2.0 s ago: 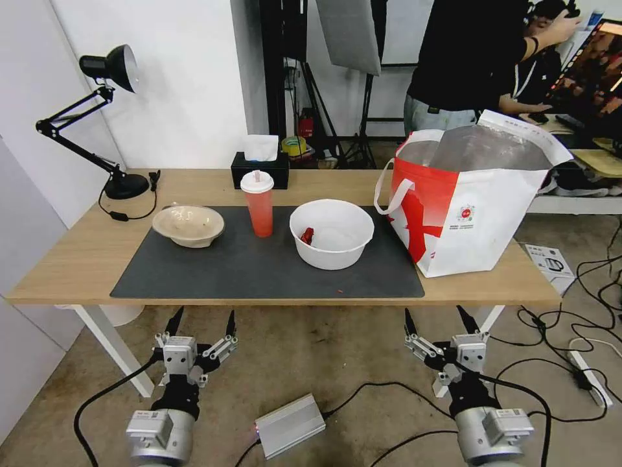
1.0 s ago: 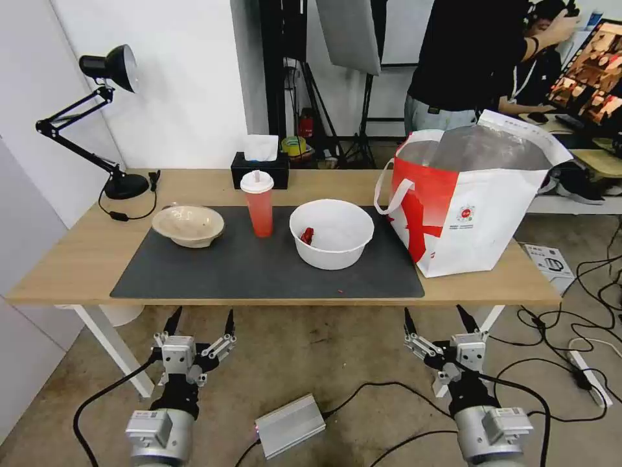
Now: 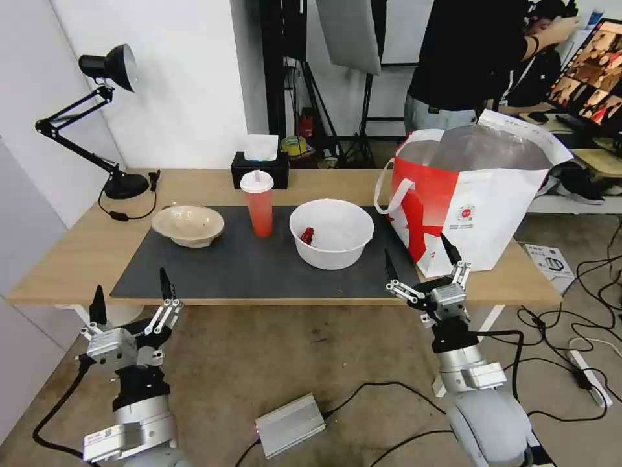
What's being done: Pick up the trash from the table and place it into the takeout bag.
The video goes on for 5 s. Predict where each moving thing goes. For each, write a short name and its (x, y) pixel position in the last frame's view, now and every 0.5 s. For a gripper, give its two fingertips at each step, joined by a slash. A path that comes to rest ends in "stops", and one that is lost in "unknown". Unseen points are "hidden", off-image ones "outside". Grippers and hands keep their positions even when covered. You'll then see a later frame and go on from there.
robot's left gripper: (100, 291)/(164, 271) (120, 297)/(181, 280) (129, 300)/(188, 285) (134, 300)/(192, 285) (135, 299)/(193, 285) (142, 300)/(199, 286) (143, 302)/(200, 289) (143, 306)/(201, 293) (149, 306)/(205, 293) stops
robot's right gripper: (442, 236)/(387, 252) (428, 223)/(376, 243) (391, 212)/(347, 245) (369, 223)/(334, 261) (350, 216)/(323, 254) (337, 216)/(317, 257) (335, 218)/(322, 259) (336, 223)/(331, 264) (335, 226)/(335, 265) stops

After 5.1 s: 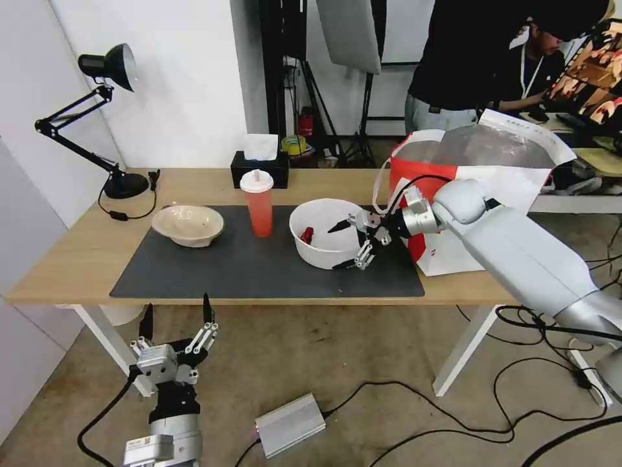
white plastic bowl: (331, 233) (331, 233) (331, 233) (329, 233) (325, 233) (326, 225) (324, 222) (323, 225) (325, 227) (333, 221) (338, 211)
robot's left gripper: (150, 309)/(207, 296) (155, 309)/(211, 297) (164, 310)/(219, 300) (166, 313)/(221, 302) (169, 315)/(225, 305) (173, 319)/(227, 309) (174, 317)/(229, 308) (179, 319)/(234, 310) (183, 320)/(238, 312) (176, 318)/(232, 309) (172, 317)/(228, 307)
robot's right gripper: (331, 231)/(335, 266) (327, 243)/(332, 278) (331, 253)/(336, 288) (332, 250)/(336, 284) (329, 244)/(331, 277) (325, 245)/(325, 270) (322, 259)/(322, 266) (322, 258)/(322, 261) (324, 260)/(324, 260) (331, 249)/(331, 250) (333, 235)/(333, 236)

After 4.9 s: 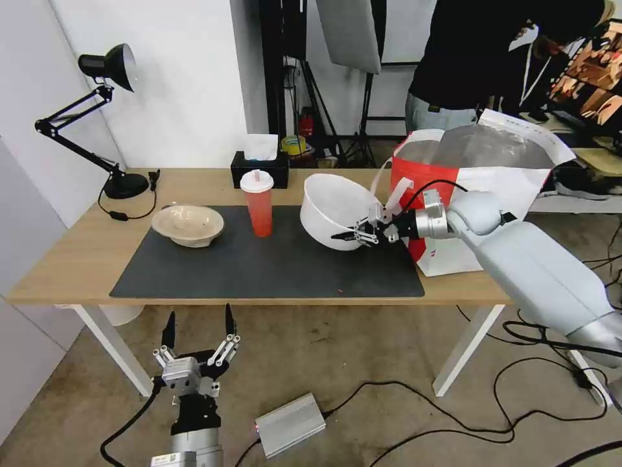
white plastic bowl: (340, 212) (331, 208) (315, 211) (320, 206) (323, 197) (328, 166) (345, 123) (370, 94) (397, 85) (421, 98) (433, 111)
robot's right gripper: (333, 236)/(333, 237) (325, 234)/(325, 234) (310, 236)/(310, 236) (315, 233)/(315, 233) (317, 230)/(317, 230) (322, 199)/(322, 200) (340, 149)/(340, 149) (359, 118)/(359, 119) (388, 107)/(388, 107) (413, 114)/(413, 115) (430, 134)/(430, 134)

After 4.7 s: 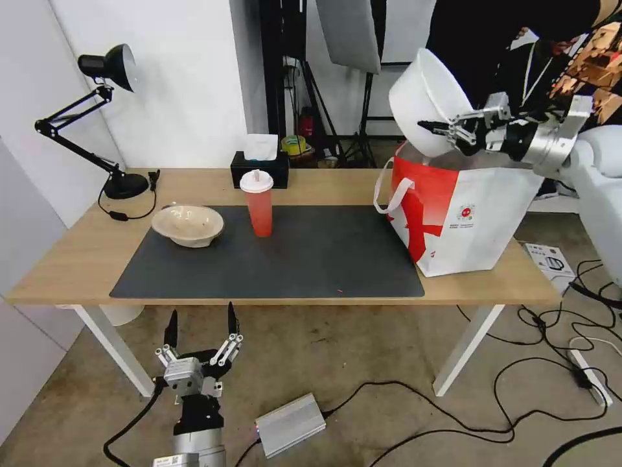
white plastic bowl: (431, 104) (434, 116) (438, 128) (436, 146) (429, 161) hidden hidden hidden hidden hidden hidden
robot's right gripper: (421, 122)/(421, 122) (433, 145)/(433, 146) (432, 151)/(432, 151) (432, 144)/(426, 154) (440, 136)/(424, 161) (448, 129)/(428, 161) (451, 114)/(428, 145) (442, 92)/(406, 120) (429, 132)/(382, 146) (414, 193)/(368, 200) (406, 244)/(357, 253)

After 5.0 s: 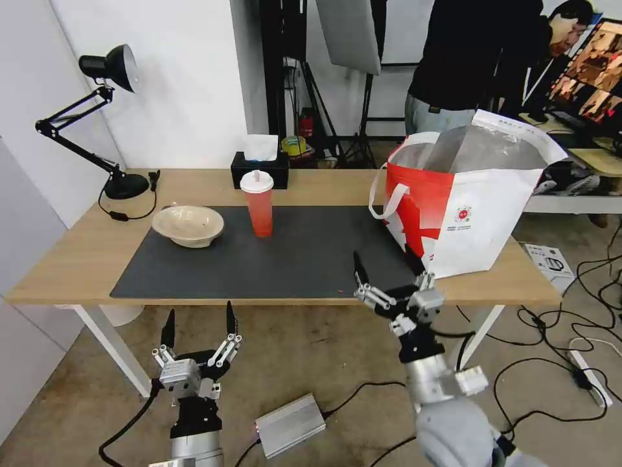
robot's right gripper: (406, 244)/(357, 253) (404, 278)/(354, 286) (406, 308)/(356, 314) (409, 310)/(359, 315) (388, 278)/(338, 294) (354, 246)/(312, 281) (318, 238)/(283, 273) (308, 217)/(272, 245) (306, 210)/(270, 232) (307, 212)/(272, 229) (302, 205)/(268, 220)

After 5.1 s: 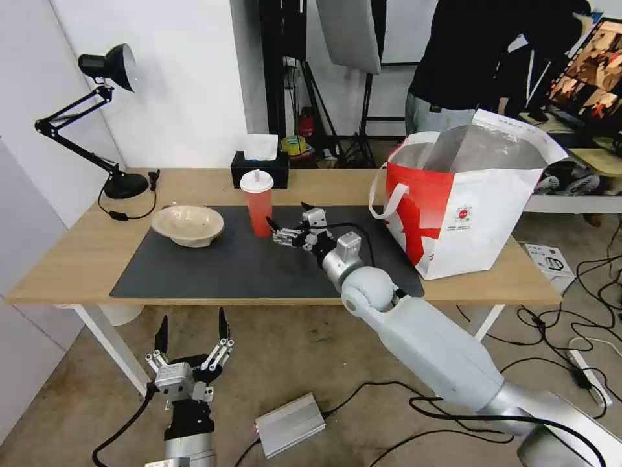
robot's left gripper: (165, 321)/(222, 311) (162, 318)/(220, 308) (160, 317)/(218, 306) (159, 317)/(218, 306) (162, 318)/(220, 307) (164, 318)/(222, 308) (167, 319)/(224, 308) (173, 318)/(230, 309) (178, 320)/(234, 310) stops
robot's right gripper: (302, 204)/(268, 218) (296, 201)/(263, 213) (287, 198)/(254, 209) (283, 199)/(251, 209) (276, 201)/(245, 211) (279, 200)/(248, 210) (277, 197)/(246, 207) (276, 196)/(246, 206) (274, 197)/(245, 208) (262, 207)/(247, 212) (250, 215)/(249, 215)

